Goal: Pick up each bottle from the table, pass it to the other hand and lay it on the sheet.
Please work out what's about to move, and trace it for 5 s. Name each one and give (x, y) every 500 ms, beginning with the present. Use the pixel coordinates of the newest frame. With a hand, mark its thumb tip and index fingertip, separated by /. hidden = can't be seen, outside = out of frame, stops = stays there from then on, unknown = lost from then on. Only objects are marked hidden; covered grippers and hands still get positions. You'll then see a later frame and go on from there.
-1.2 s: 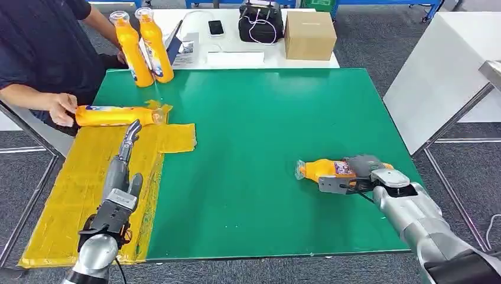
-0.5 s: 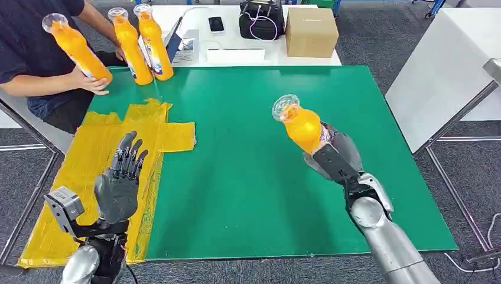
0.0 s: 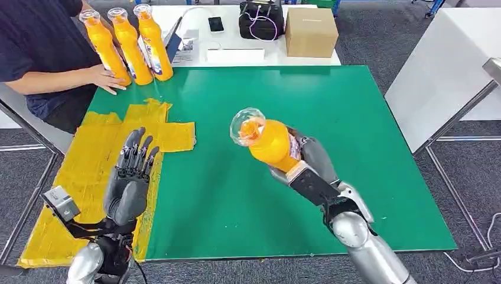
orange juice bottle: (279, 148) (242, 155) (225, 153) (213, 158) (211, 162) (212, 166) (209, 169) (202, 169) (197, 168) (193, 167) (191, 168)
left robot hand: (132, 184)/(157, 147) (153, 189)/(164, 144) (148, 184)/(162, 139) (137, 174)/(156, 136) (143, 175)/(159, 138) (152, 181)/(165, 139) (162, 189)/(170, 136) (170, 192)/(175, 138) (172, 188)/(176, 136) (171, 179)/(177, 138) (170, 169)/(180, 146)
right robot hand: (271, 167)/(285, 129) (242, 178)/(247, 137) (229, 177)/(235, 137) (216, 182)/(222, 141) (215, 187)/(220, 146) (216, 191)/(221, 150) (217, 192)/(217, 153) (214, 192)/(210, 154) (208, 191)/(205, 153) (204, 191)/(202, 152) (202, 191)/(200, 152)
human hand on the left: (112, 72)/(126, 82) (92, 64)/(97, 70) outside outside outside outside outside outside outside outside outside

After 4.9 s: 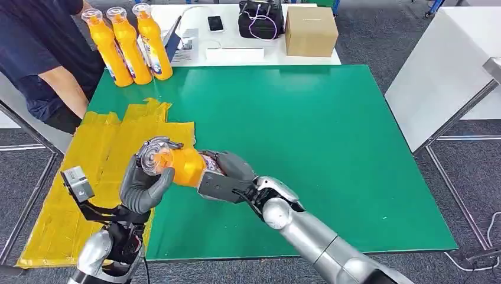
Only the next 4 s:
orange juice bottle: (192, 168) (190, 168) (188, 169) (186, 169) (141, 165) (95, 160) (116, 168) (131, 175) (135, 177)
left robot hand: (171, 169)/(181, 146) (167, 168)/(176, 145) (164, 167)/(171, 144) (160, 166)/(167, 144) (152, 166)/(151, 144) (144, 166)/(135, 144) (156, 181)/(152, 158) (168, 197)/(169, 167) (168, 201)/(173, 157)
right robot hand: (202, 191)/(199, 152) (204, 191)/(204, 150) (206, 192)/(208, 147) (207, 192)/(213, 145) (236, 191)/(239, 146) (265, 189)/(265, 147) (274, 191)/(273, 147) (279, 193)/(280, 149) (281, 195)/(283, 152)

